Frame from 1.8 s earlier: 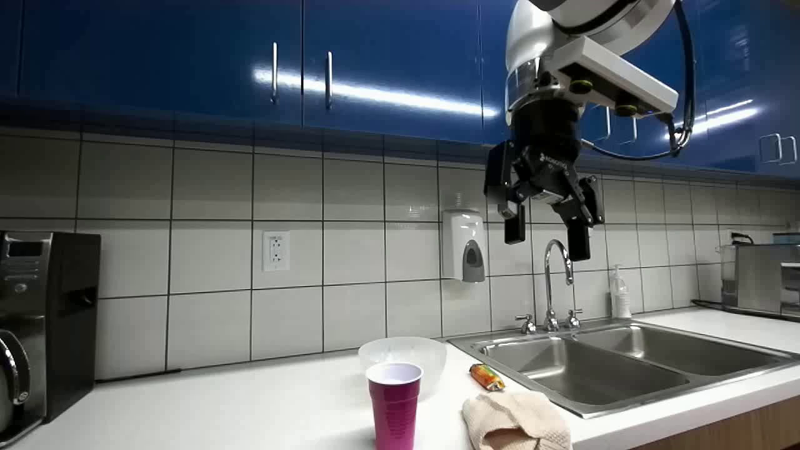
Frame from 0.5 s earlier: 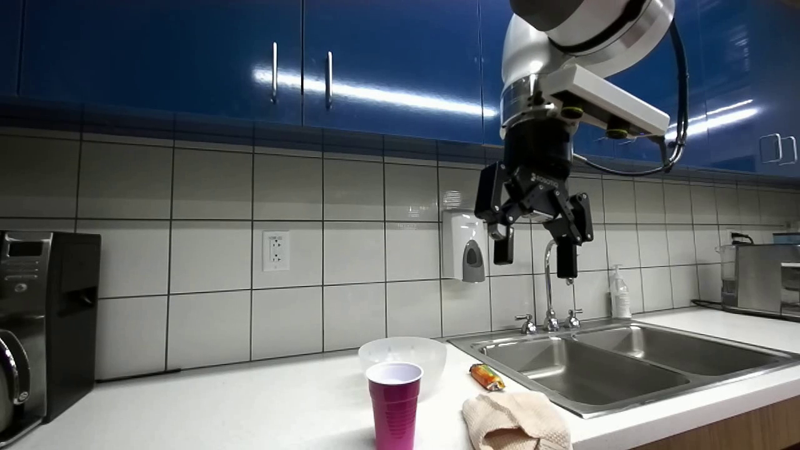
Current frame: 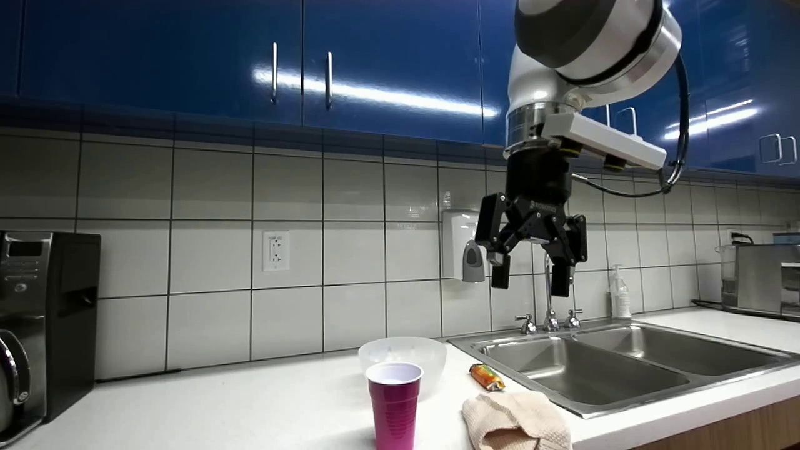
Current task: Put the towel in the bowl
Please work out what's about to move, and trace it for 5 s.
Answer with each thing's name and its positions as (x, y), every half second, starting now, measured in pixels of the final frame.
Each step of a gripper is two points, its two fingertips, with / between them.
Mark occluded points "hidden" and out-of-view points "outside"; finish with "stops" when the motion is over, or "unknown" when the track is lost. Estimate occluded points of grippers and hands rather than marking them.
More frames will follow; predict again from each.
beige towel: (516, 424) (516, 424) (516, 424) (516, 424) (516, 424) (516, 424) (516, 424) (516, 424) (509, 425) (503, 426) (486, 389)
gripper: (556, 296)/(504, 289) (556, 321)/(507, 321) (555, 347)/(505, 350) (550, 370)/(500, 374) (535, 371)/(486, 374) (535, 390)/(486, 393) (533, 416)/(483, 418) (533, 431)/(484, 432) (514, 430)/(493, 429) (506, 429)/(497, 428) (486, 393)/(478, 392)

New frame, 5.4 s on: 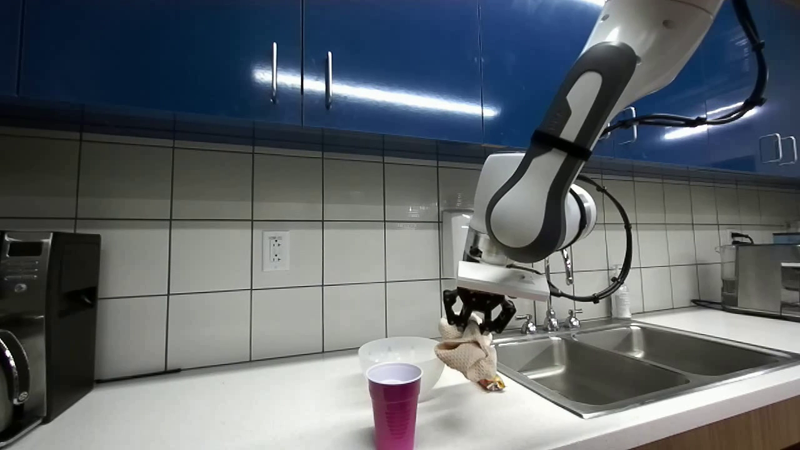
beige towel: (469, 352) (449, 331) (430, 310) (422, 314) (415, 322) (411, 331) (407, 342) (403, 350) (401, 356) stops
gripper: (472, 344)/(465, 343) (458, 311)/(451, 310) (434, 302)/(427, 300) (424, 307)/(417, 306) (421, 317)/(415, 316) (412, 323)/(406, 322) (411, 334)/(405, 333) (419, 337)/(403, 335) (429, 334)/(393, 329) (427, 330)/(390, 325) (425, 319)/(387, 312)

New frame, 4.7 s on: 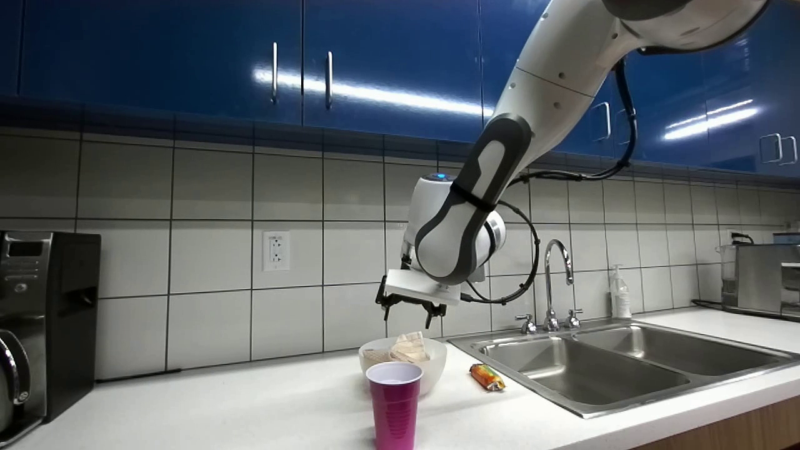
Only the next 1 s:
gripper: (425, 325)/(387, 319) (428, 314)/(390, 306) (437, 300)/(397, 288)

